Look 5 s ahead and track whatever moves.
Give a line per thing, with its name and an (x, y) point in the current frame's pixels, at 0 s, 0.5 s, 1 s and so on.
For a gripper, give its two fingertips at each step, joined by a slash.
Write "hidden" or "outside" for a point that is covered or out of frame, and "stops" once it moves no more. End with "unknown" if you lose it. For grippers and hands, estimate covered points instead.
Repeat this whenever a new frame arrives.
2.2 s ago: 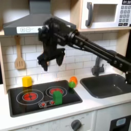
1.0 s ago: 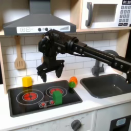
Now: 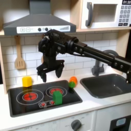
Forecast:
gripper: (45, 80)/(56, 75) (45, 80)/(56, 75) (45, 83)/(56, 79) (47, 88)/(58, 84) (49, 91)/(60, 88) (50, 94)/(62, 90) (52, 93)/(63, 90) (52, 95)/(63, 93) (50, 95)/(60, 92) (48, 96)/(58, 93) (47, 98)/(58, 94)

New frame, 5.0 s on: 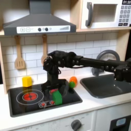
green block: (57, 98) (58, 98) (58, 98) (58, 98) (58, 98) (57, 98) (57, 97) (57, 93) (61, 92) (67, 92) (72, 92)
gripper: (47, 98)/(58, 94) (49, 98)/(60, 95) (50, 100)/(61, 96) (51, 101)/(62, 98) (52, 100)/(60, 98) (53, 100)/(59, 98) (54, 98)/(59, 96) (54, 94)/(59, 93) (56, 94)/(62, 92) (63, 94)/(68, 92) (69, 94)/(74, 92)

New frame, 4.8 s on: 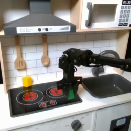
green block: (70, 93) (76, 92) (79, 92) (82, 92) (84, 93) (85, 93) (85, 93) (85, 93) (84, 93) stops
gripper: (67, 94)/(72, 92) (72, 94)/(78, 92) (75, 93)/(81, 92) (79, 95)/(84, 93) (82, 94)/(87, 93) (82, 95)/(87, 94) (79, 96)/(89, 94) (77, 95)/(88, 93) stops

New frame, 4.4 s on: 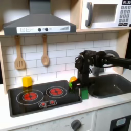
green block: (84, 93) (83, 93) (83, 94) (83, 94) (84, 94) (85, 94) (85, 94) (86, 93) (90, 93) (91, 91) (90, 88)
gripper: (77, 95)/(87, 93) (77, 95)/(87, 93) (75, 95)/(85, 93) (77, 98)/(86, 97) (80, 98)/(85, 98) (81, 99)/(86, 98) (81, 98)/(86, 97) (81, 97)/(87, 96) (87, 98)/(92, 97) (87, 97)/(92, 96) (86, 91)/(91, 90)

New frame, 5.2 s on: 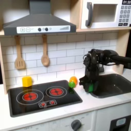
green block: (90, 87) (95, 89) (99, 91) (101, 93) (101, 94) (100, 95) (100, 95) stops
gripper: (86, 90)/(91, 89) (92, 92)/(97, 91) (97, 95)/(102, 95) (95, 99)/(100, 98) (94, 99)/(102, 98) (94, 98)/(103, 97) (93, 95)/(102, 94) (88, 92)/(98, 90) (87, 91)/(96, 88) (82, 90)/(91, 87) (70, 91)/(79, 88)

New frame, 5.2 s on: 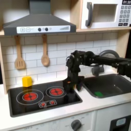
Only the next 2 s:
gripper: (67, 92)/(76, 90) (60, 92)/(69, 89) (61, 91)/(70, 87) (60, 91)/(69, 88) (60, 91)/(69, 87)

